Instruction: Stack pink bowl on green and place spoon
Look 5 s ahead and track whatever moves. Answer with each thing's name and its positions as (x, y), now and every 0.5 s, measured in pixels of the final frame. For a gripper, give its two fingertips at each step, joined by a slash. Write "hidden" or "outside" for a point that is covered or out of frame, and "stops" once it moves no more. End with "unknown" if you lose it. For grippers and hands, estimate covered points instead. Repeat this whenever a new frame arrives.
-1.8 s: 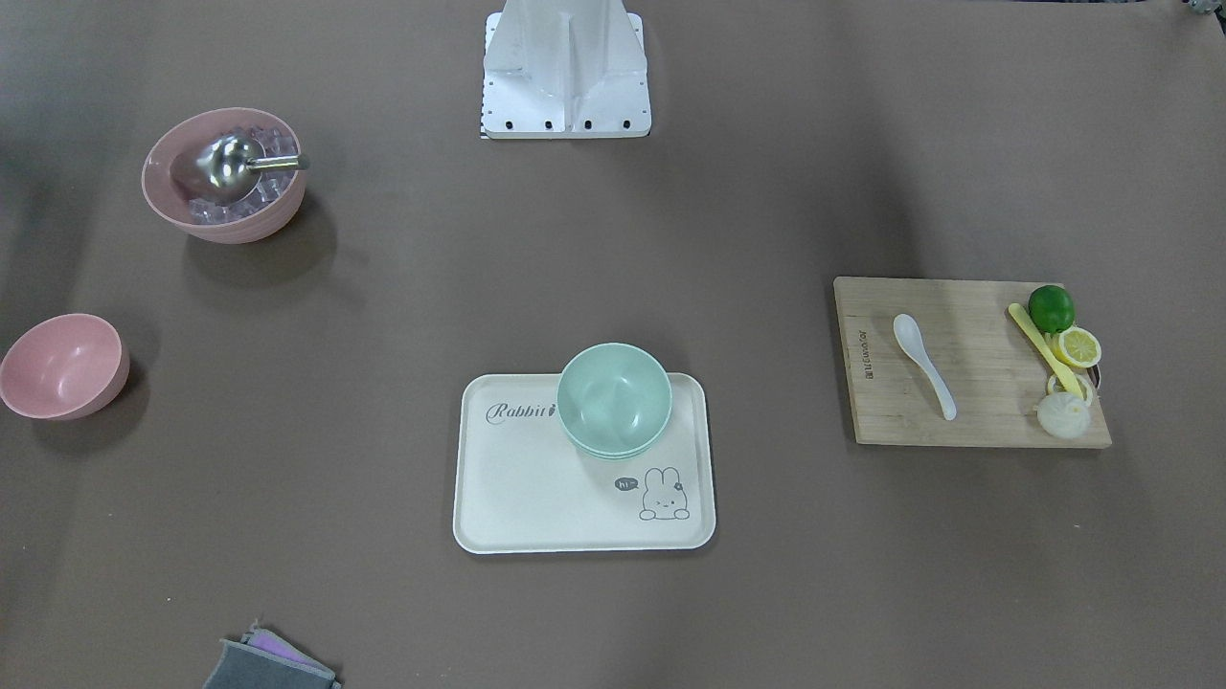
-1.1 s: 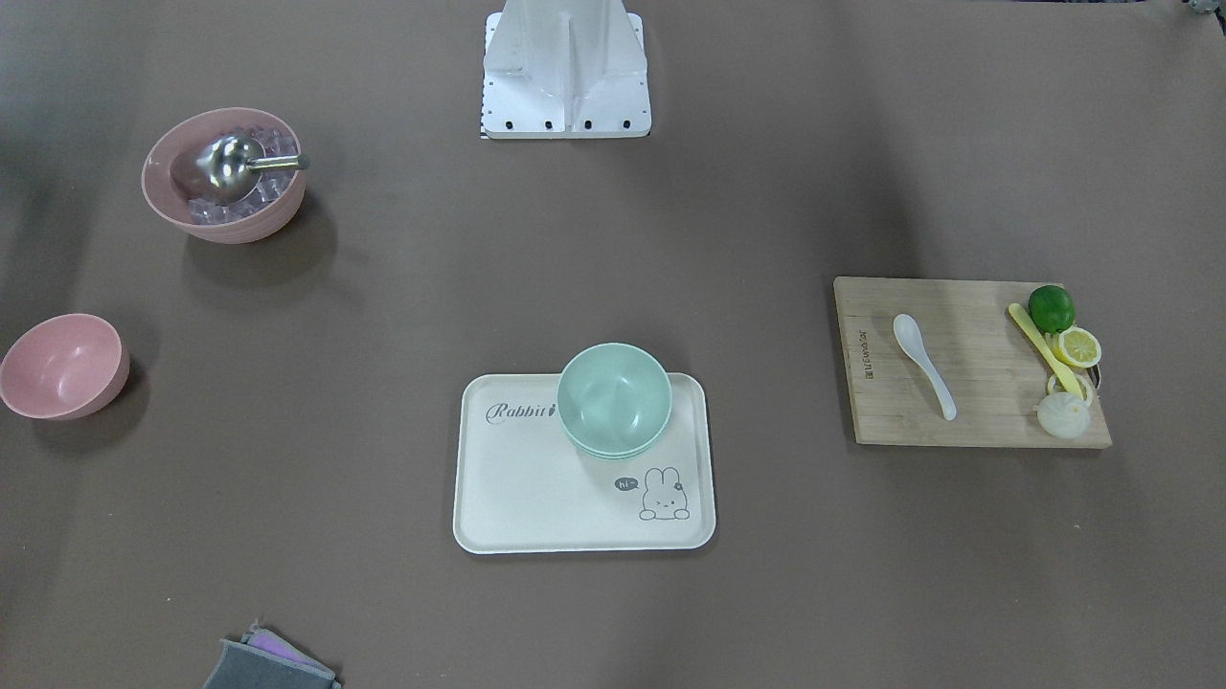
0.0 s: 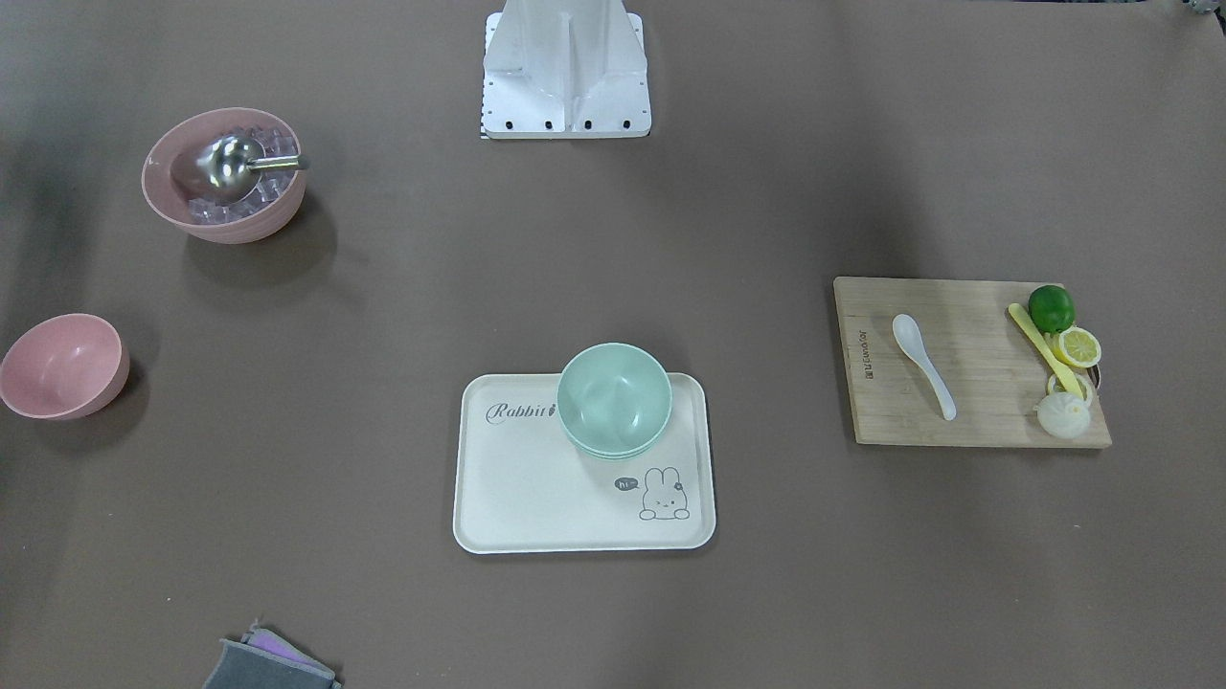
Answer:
small pink bowl: (63, 367) (63, 367) (63, 367) (63, 367) (63, 367) (62, 367) (61, 368) (61, 376) (154, 400) (291, 432) (415, 449)
robot's left gripper: outside outside outside outside outside/(1216, 357) outside/(1205, 358) outside/(1197, 358) outside/(1193, 356) outside/(1192, 355) outside/(1184, 356) outside/(1174, 358)
robot's right gripper: outside outside outside outside outside (6, 356)/outside (5, 367)/outside outside (33, 404)/(30, 404) (181, 446)/(178, 446) (378, 435)/(375, 435)

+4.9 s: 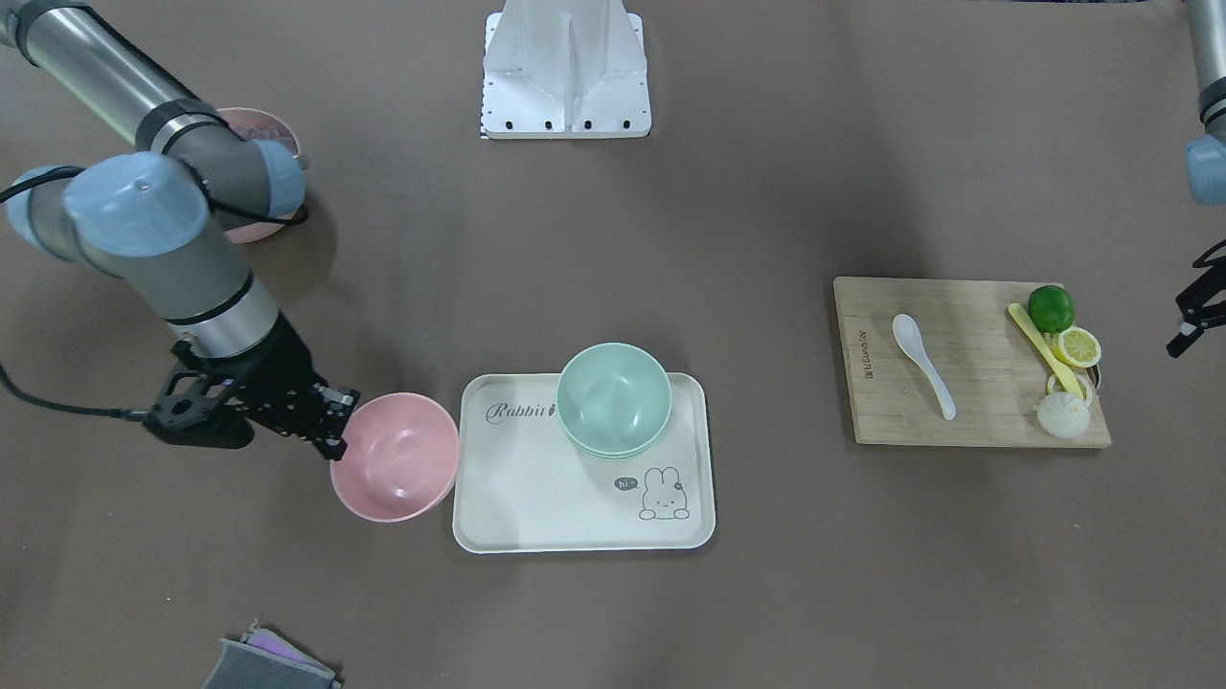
small pink bowl: (395, 455) (480, 429) (566, 403) (625, 386) (622, 389) stops
robot's left gripper: outside/(1177, 357) outside/(1166, 358) outside/(1158, 359) outside/(1156, 359) outside/(1152, 359) outside/(1150, 359) outside/(1150, 359) (1224, 401)/(1145, 362) (1106, 395)/(1040, 366) (996, 387)/(939, 377) (962, 384)/(906, 380)
robot's right gripper: (336, 448)/(333, 448) (495, 391)/(492, 391) (563, 367)/(560, 366) (569, 374)/(566, 374) (565, 376)/(562, 375) (565, 376)/(562, 375) (563, 380)/(559, 379) (576, 395)/(515, 382) (503, 402)/(427, 390) (371, 431)/(287, 422) (229, 445)/(137, 447)

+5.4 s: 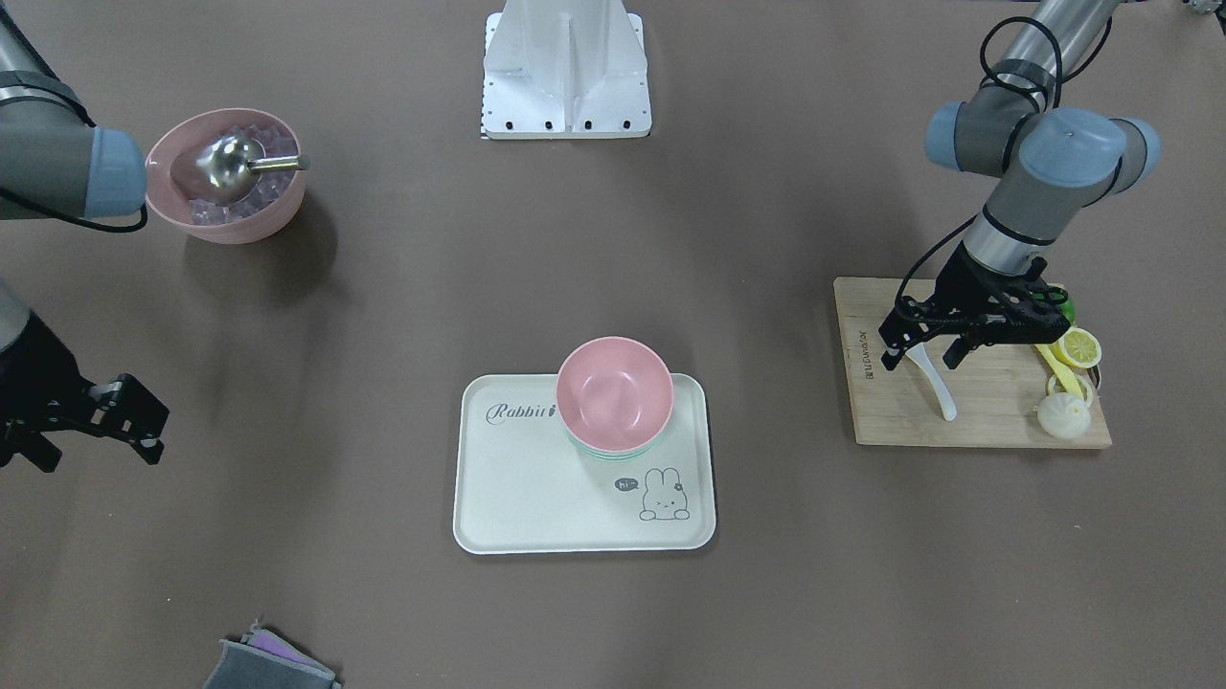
white soup spoon: (921, 362) (921, 362) (921, 362) (919, 362) (917, 363) (904, 365) (807, 379) (711, 392) (642, 404) (615, 414) (602, 419)
robot's left gripper: (948, 362)/(889, 363) (968, 362)/(905, 365) (965, 374)/(911, 377) (945, 383)/(922, 384) (939, 383)/(927, 384) (908, 377)/(897, 377) (839, 388)/(827, 386) (731, 392)/(718, 390) (634, 419)/(621, 417) (604, 427)/(590, 425) (605, 432)/(592, 430)
robot's right gripper: (129, 445)/(32, 451) (60, 434)/outside (8, 426)/outside outside outside outside outside outside outside stops

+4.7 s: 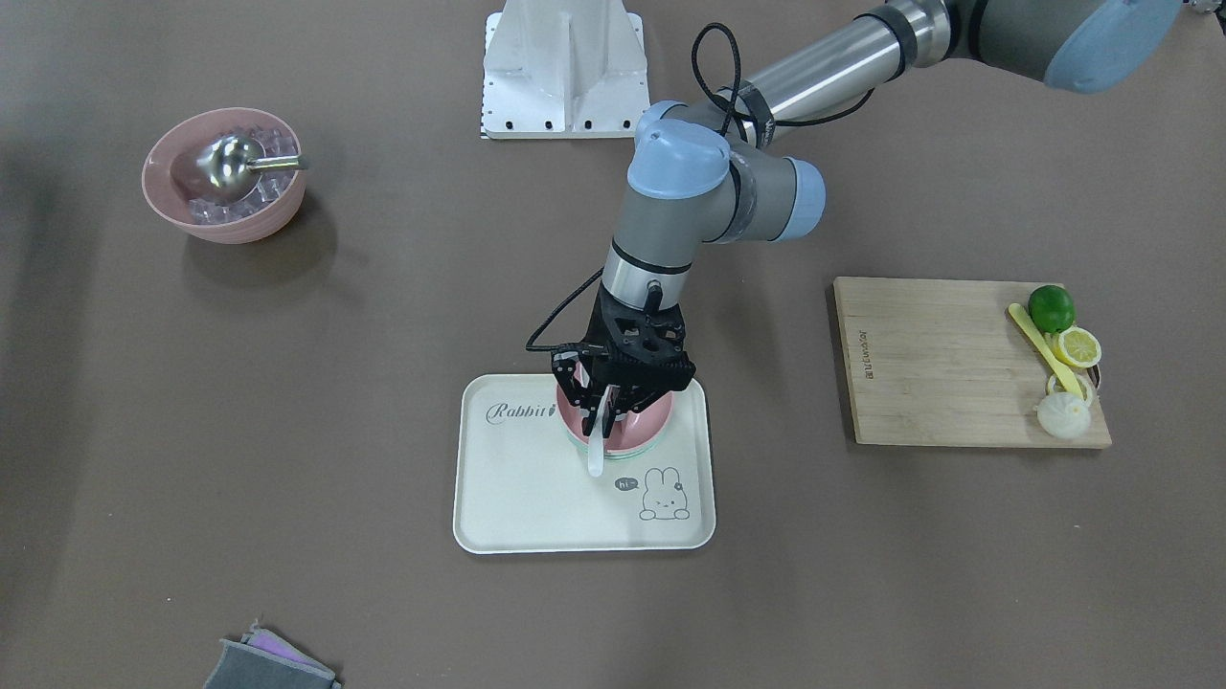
robot's left gripper: (602, 430)/(590, 429) (606, 431)/(593, 429) (630, 428)/(577, 419) (672, 434)/(600, 417) (842, 414)/(764, 391) (1043, 378)/(959, 349) (1186, 334)/(1104, 314) outside/(1216, 298) outside stops

